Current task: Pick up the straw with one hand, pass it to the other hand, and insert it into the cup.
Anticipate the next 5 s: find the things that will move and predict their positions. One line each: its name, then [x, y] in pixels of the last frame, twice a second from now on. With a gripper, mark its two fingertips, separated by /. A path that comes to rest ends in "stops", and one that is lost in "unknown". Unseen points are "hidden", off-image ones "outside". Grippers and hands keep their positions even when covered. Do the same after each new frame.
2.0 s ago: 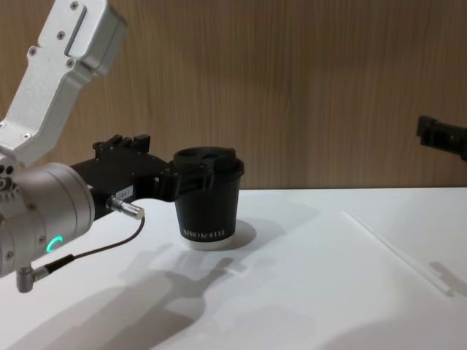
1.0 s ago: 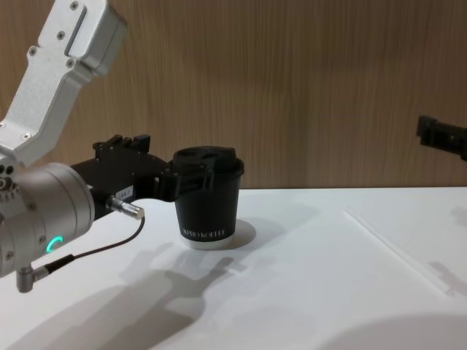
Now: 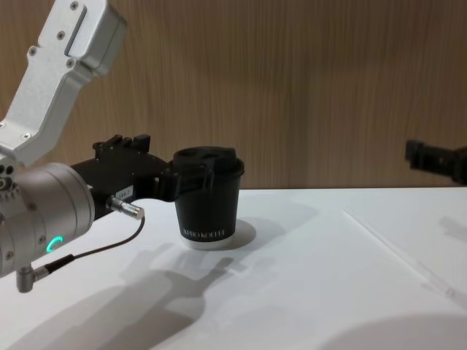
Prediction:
white straw: [398, 252] [398, 252] [398, 252] [398, 252] [398, 252] [398, 252] [398, 252] [398, 252] [396, 251] [393, 247] [388, 232]
right gripper: [409, 151]/[466, 139] [411, 195]/[466, 179] [413, 226]/[466, 208] [410, 242]/[466, 224] [403, 252]/[462, 235] [396, 259]/[455, 241] [394, 263]/[452, 246] [397, 265]/[448, 249] [411, 263]/[441, 254] [427, 265]/[439, 261] [426, 252]/[436, 250]

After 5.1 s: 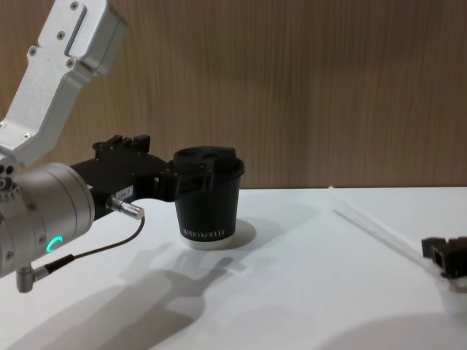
white straw: [387, 228] [377, 149] hidden hidden hidden hidden hidden hidden hidden hidden hidden
left gripper: [210, 176]/[146, 144] [210, 176]/[146, 144] [218, 163]/[154, 133] [225, 149]/[161, 122] [237, 116]/[171, 95] [248, 55]/[179, 49] [251, 19]/[181, 24] outside outside outside outside
right gripper: [425, 249]/[435, 246] [412, 171]/[422, 169] outside outside outside outside outside outside outside outside outside

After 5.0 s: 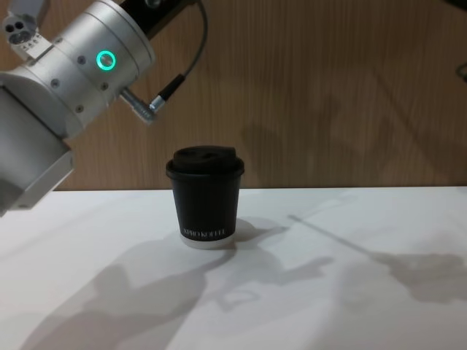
white straw: hidden hidden hidden hidden hidden [336, 1] [320, 1] [284, 5] [240, 10] [206, 20] [193, 34]
left gripper: outside outside outside outside outside outside outside outside outside [209, 1]/[200, 0] [205, 11]/[194, 10]

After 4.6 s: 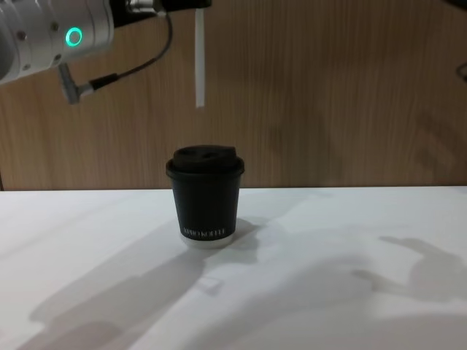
white straw: [199, 22] [191, 37] [185, 49] [183, 56] [186, 62] [191, 69] [193, 100] [191, 138] stops
left gripper: [209, 1]/[200, 0] [204, 13]/[193, 13] [199, 25]/[187, 25] [197, 33]/[185, 33] [199, 41]/[188, 40] [203, 50]/[192, 49] [210, 66]/[192, 65] [222, 85]/[184, 83] [228, 91]/[172, 87] [215, 84]/[155, 80] [202, 78]/[139, 73]

